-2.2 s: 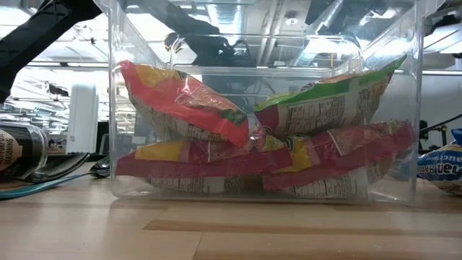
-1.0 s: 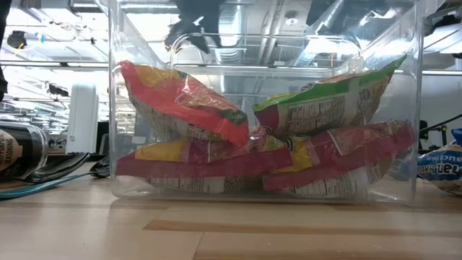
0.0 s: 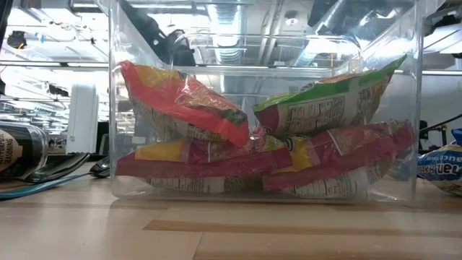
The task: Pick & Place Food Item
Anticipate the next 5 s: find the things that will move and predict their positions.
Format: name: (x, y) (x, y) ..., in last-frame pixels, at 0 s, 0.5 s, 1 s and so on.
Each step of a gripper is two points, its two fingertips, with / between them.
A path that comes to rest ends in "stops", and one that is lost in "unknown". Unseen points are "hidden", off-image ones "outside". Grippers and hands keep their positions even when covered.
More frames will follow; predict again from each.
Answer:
green ramen packet: hidden hidden hidden hidden hidden (160, 139) (158, 112) (158, 80) (170, 46) (182, 13) (184, 10)
robot's left gripper: (152, 137)/(165, 135) (152, 145)/(161, 142) (145, 154)/(154, 151) (151, 153)/(154, 151) (156, 150)/(157, 150) (152, 126)/(152, 126) (146, 96)/(147, 96) (148, 70)/(148, 70) (157, 34)/(157, 34) outside outside
robot's right gripper: (310, 23)/(330, 36) (310, 25)/(331, 37) (309, 26)/(330, 38) (310, 25)/(331, 38) (310, 26)/(331, 38) (311, 28)/(331, 39) (309, 28)/(331, 41) (309, 27)/(331, 41) (308, 28)/(330, 42) (317, 35)/(338, 47) (346, 23)/(362, 37)

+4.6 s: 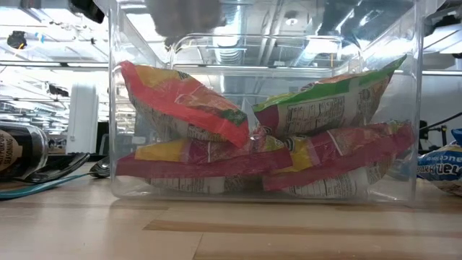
green ramen packet: (185, 6) (183, 11) (182, 16) (180, 22) (186, 34) (194, 49) (198, 52) (198, 59) (198, 61) (194, 64) (190, 67)
robot's left gripper: outside outside outside outside (188, 7)/(188, 7) (198, 22)/(198, 22) (194, 27)/(194, 27) (179, 40)/(193, 21) outside outside (203, 37)/(203, 37)
robot's right gripper: (323, 32)/(343, 44) (348, 21)/(364, 35) (353, 16)/(367, 32) (351, 15)/(365, 31) stops

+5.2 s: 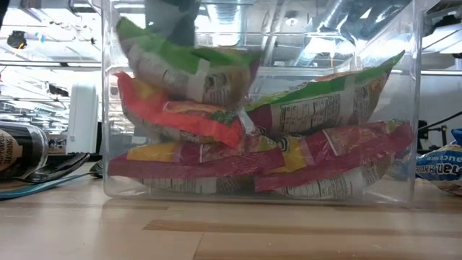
green ramen packet: (188, 68) (181, 76) (181, 77) (181, 77) (185, 76) (191, 75) stops
seasoning bottle with black label: (13, 150) (13, 150) (13, 150) (13, 150) (13, 150) (13, 150) (13, 150) (13, 150) (13, 150) (4, 155) (2, 155)
robot's left gripper: (186, 56)/(186, 56) (182, 84)/(182, 84) (184, 46)/(184, 46) outside (123, 62)/(123, 62) (131, 77)/(131, 77) (85, 62)/(85, 62) outside outside outside/(9, 151) outside/(17, 171)
robot's right gripper: (350, 17)/(363, 31) (350, 18)/(363, 31) (350, 18)/(363, 31) (355, 16)/(367, 30) (376, 16)/(389, 29) (381, 17)/(394, 29) (380, 20)/(394, 30) (378, 19)/(393, 30) (377, 18)/(391, 30) (377, 19)/(391, 30) (380, 16)/(395, 29)

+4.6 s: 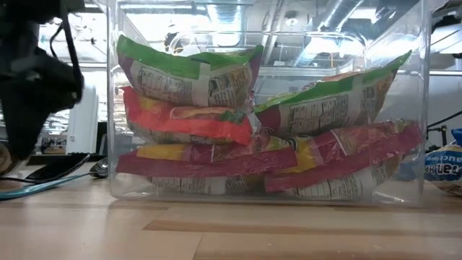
seasoning bottle with black label: (2, 156) (2, 155) (2, 154) (20, 140) (105, 81) (172, 28) (195, 11) hidden hidden hidden hidden
robot's left gripper: outside/(17, 160) outside/(10, 171) outside/(7, 172) (4, 164)/(55, 155) (101, 100)/(127, 82) (163, 49)/(170, 26) (205, 26)/(206, 1) (220, 13)/outside (222, 4)/outside stops
robot's right gripper: (377, 19)/(391, 30) (380, 16)/(395, 29) (379, 17)/(393, 28) (379, 16)/(392, 28) (376, 16)/(390, 27) outside/(337, 3) outside outside outside outside outside

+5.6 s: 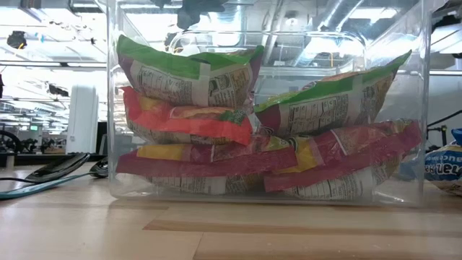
seasoning bottle with black label: hidden (221, 0) (259, 8) (308, 22) (325, 17) (297, 27) (278, 55) hidden hidden hidden hidden
robot's left gripper: (223, 4)/outside (221, 17)/outside (218, 29)/outside (210, 20)/outside outside outside outside (55, 12)/outside (53, 24)/outside (65, 28)/outside (65, 27)/outside
robot's right gripper: outside outside outside outside/(316, 9) outside/(334, 2) outside/(298, 18) (258, 37)/(269, 51) (246, 73)/(261, 85) (249, 92)/(265, 101) (249, 97)/(267, 105) (251, 114)/(269, 120)

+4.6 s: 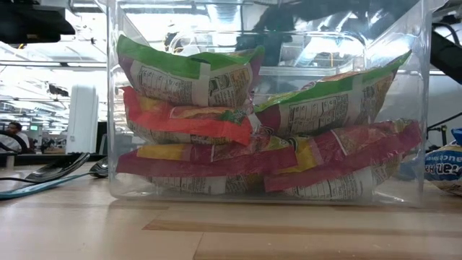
robot's left gripper: (65, 28)/outside (65, 27)/outside (64, 27)/outside (63, 27)/outside (63, 27)/outside (63, 24)/outside (64, 20)/outside (64, 20)/outside (66, 15)/outside (78, 10)/outside (89, 11)/outside
robot's right gripper: (248, 102)/(266, 110) (251, 118)/(269, 125) (248, 124)/(266, 130) (247, 123)/(264, 130) (246, 124)/(263, 131) (248, 127)/(266, 133) (248, 128)/(269, 134) (243, 121)/(266, 129) (254, 105)/(274, 111) (278, 65)/(289, 71) (320, 66)/(320, 75)

